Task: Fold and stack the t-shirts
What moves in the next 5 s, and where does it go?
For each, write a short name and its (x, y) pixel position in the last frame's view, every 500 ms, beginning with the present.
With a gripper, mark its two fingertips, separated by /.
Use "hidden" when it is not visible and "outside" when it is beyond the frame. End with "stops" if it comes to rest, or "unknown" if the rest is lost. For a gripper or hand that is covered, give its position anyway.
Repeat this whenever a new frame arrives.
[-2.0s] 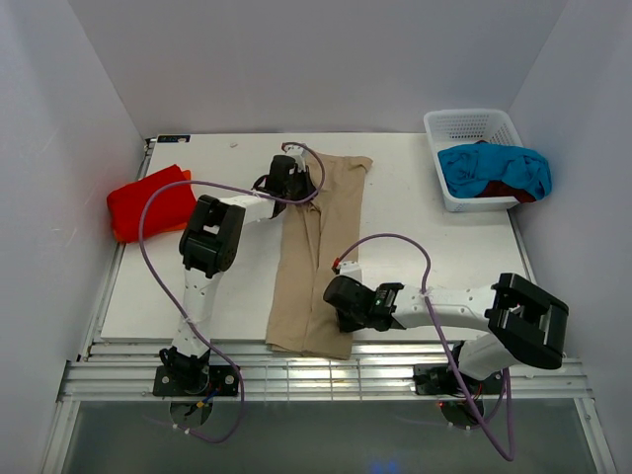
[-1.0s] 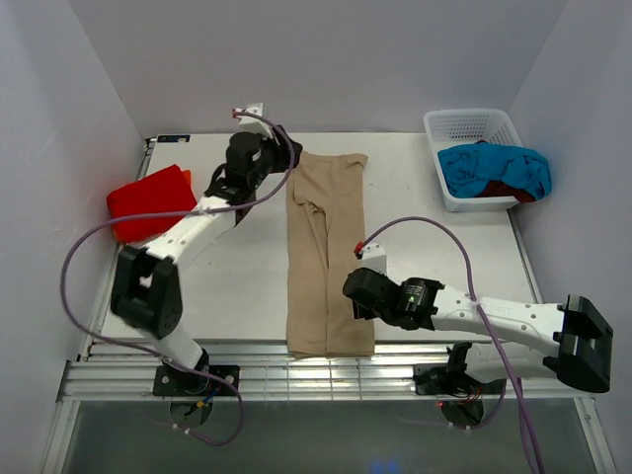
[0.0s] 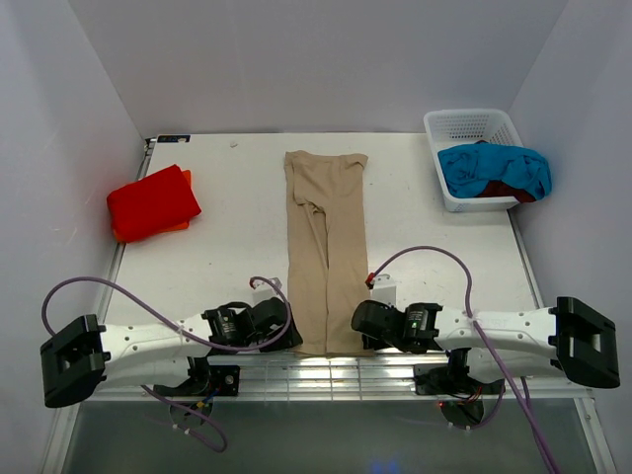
tan t-shirt: (328, 257) (328, 257) (328, 257) (327, 247) (326, 234) (326, 221) (325, 211) (325, 206) stops
robot's left gripper: (283, 342)/(301, 339) (282, 351)/(300, 347) (290, 350)/(297, 348) (302, 332)/(302, 332) (306, 294)/(306, 294) (297, 265)/(297, 265) (297, 230)/(297, 230) (296, 209)/(296, 209) (284, 175)/(309, 173) (316, 201)/(316, 201) (325, 219)/(325, 219)
robot's right gripper: (364, 336)/(375, 334) (370, 347)/(382, 345) (370, 348)/(374, 347) (363, 336)/(364, 336) (367, 293)/(368, 293) (359, 252)/(360, 252) (354, 226)/(355, 226) (361, 202)/(362, 202) (358, 176)/(368, 174) (364, 187)/(365, 187) (339, 205)/(342, 204)

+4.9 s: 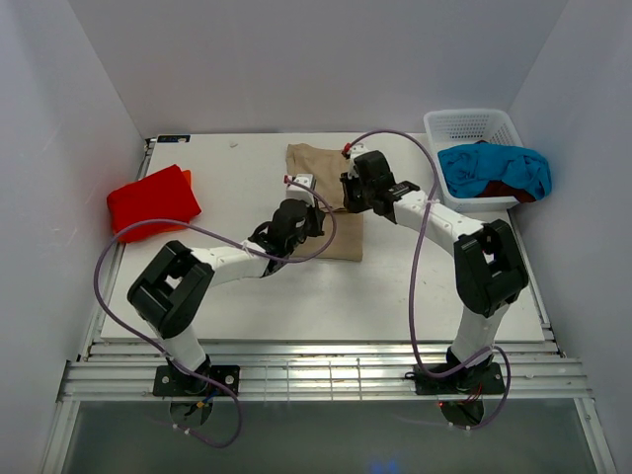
tan t-shirt: (325, 203) (325, 203) (325, 205) (324, 222) (325, 233) stops
robot's left gripper: (324, 214)/(324, 214) (323, 234)/(323, 234) (322, 247)/(322, 247) (323, 267)/(323, 267) (328, 275)/(328, 275) (292, 265)/(318, 265) (276, 300)/(303, 300) (278, 294)/(304, 293) (280, 290)/(304, 288) (288, 293)/(299, 292) (297, 292)/(297, 292)
robot's right gripper: (345, 203)/(349, 201) (334, 218)/(337, 216) (328, 214)/(330, 213) (325, 198)/(328, 197) (345, 197)/(353, 195) (360, 278)/(375, 274) (362, 288)/(377, 285) (360, 287)/(374, 285) (360, 287)/(374, 285) (361, 288)/(371, 286) (363, 289)/(364, 289)

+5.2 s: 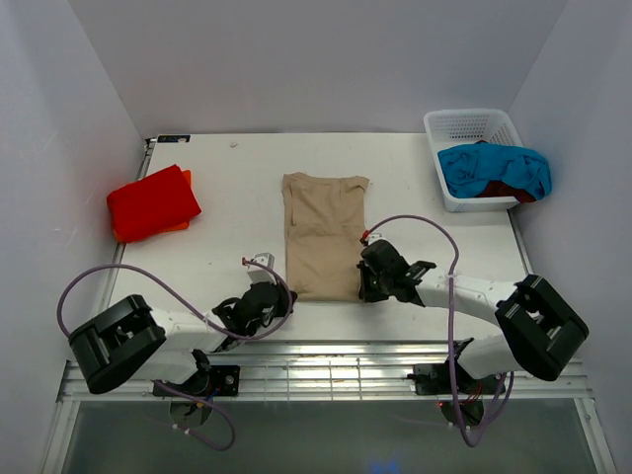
tan t-shirt: (325, 238) (324, 238) (323, 239) (326, 236) (328, 222) (327, 201) (324, 184) (322, 184) (321, 184) (328, 202) (319, 233)
robot's left gripper: (295, 295)/(295, 295) (293, 319)/(293, 319) (298, 262)/(298, 262) (290, 234)/(290, 234) (297, 208)/(297, 208) (294, 193)/(294, 193) (272, 160)/(291, 157) (274, 153)/(277, 152) (273, 183)/(290, 180) (276, 208)/(291, 204) (282, 249)/(295, 246)
robot's right gripper: (362, 294)/(363, 294) (365, 319)/(366, 319) (353, 257)/(354, 257) (361, 232)/(362, 232) (360, 202)/(360, 202) (355, 188)/(356, 188) (343, 150)/(372, 147) (346, 149)/(347, 149) (315, 179)/(315, 179) (324, 203)/(325, 203) (315, 240)/(316, 240)

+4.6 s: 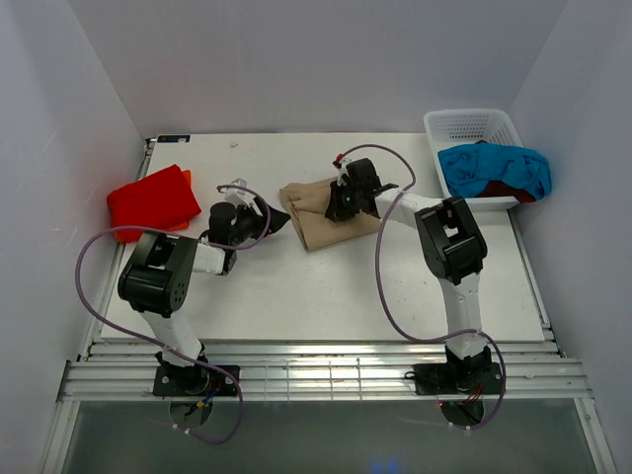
tan t-shirt: (331, 211) (315, 241) (315, 241) (316, 242) (320, 244) (323, 246) (330, 243) (300, 214) (249, 196) (201, 180) (177, 170)
robot's left gripper: (276, 220)/(291, 216) (279, 261)/(293, 257) (266, 266)/(284, 260) (276, 259)/(293, 253) (293, 253)/(309, 248) (302, 248)/(312, 245) (311, 244)/(315, 244) (283, 196)/(288, 196) (235, 175)/(241, 175) (181, 161)/(187, 160) (151, 140)/(157, 138)
robot's right gripper: (327, 215)/(328, 215) (313, 243)/(313, 243) (312, 243)/(313, 243) (312, 244)/(313, 244) (312, 247)/(313, 247) (313, 250)/(313, 250) (318, 258)/(323, 257) (343, 241)/(354, 238) (353, 254)/(365, 251) (351, 262)/(362, 258) (347, 269)/(358, 265)

